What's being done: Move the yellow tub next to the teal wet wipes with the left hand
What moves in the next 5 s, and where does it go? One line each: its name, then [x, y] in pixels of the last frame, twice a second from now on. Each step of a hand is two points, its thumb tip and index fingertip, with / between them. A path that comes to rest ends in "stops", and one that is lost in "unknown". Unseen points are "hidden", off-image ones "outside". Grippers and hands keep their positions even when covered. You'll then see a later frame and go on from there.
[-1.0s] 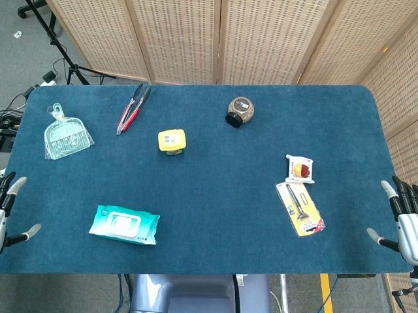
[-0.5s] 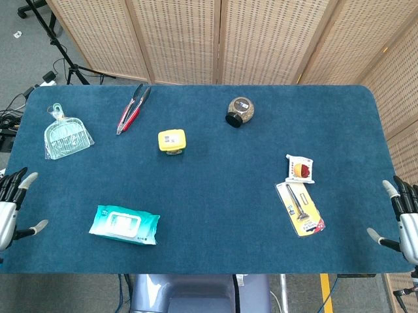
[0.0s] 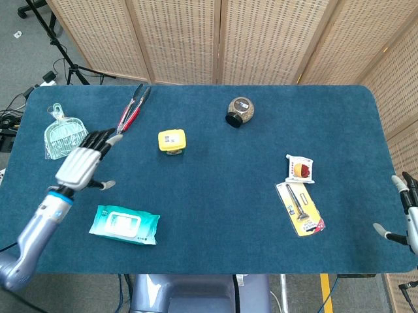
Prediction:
green tub with yellow lid: [172, 142] [172, 142] [172, 142] [166, 142] [150, 144] [113, 164] [82, 189] [75, 196] [75, 196] [75, 196] [72, 200]
left robot hand: [115, 183]/[121, 136] [157, 164]/[167, 122] [166, 156]/[173, 116] [164, 159]/[171, 121] [147, 159]/[154, 125] [109, 179]/[119, 148] [77, 203]/[90, 171] [67, 212]/[77, 171] [66, 215]/[69, 175] [75, 213]/[78, 183] [71, 214]/[77, 185]
right robot hand: [374, 224]/[393, 177] [387, 218]/[411, 171] [394, 215]/[417, 168] [393, 214]/[416, 168] [388, 216]/[412, 170] [379, 219]/[401, 172] [375, 220]/[395, 173] stops

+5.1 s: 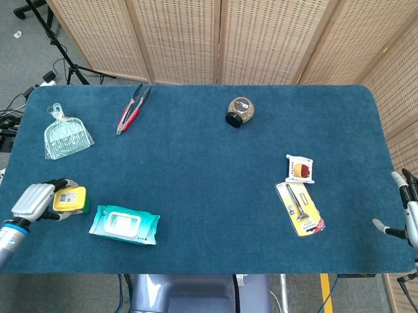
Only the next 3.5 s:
green tub with yellow lid: [71, 200] [67, 207] [70, 203] [70, 203] [70, 203] [69, 203] [64, 213] [62, 227]
left robot hand: [70, 215]/[77, 186] [61, 212]/[74, 184] [63, 197]/[72, 163] [57, 222]/[67, 185] [65, 219]/[69, 179] [65, 218]/[69, 190] [57, 227]/[66, 198] [52, 238]/[68, 205]

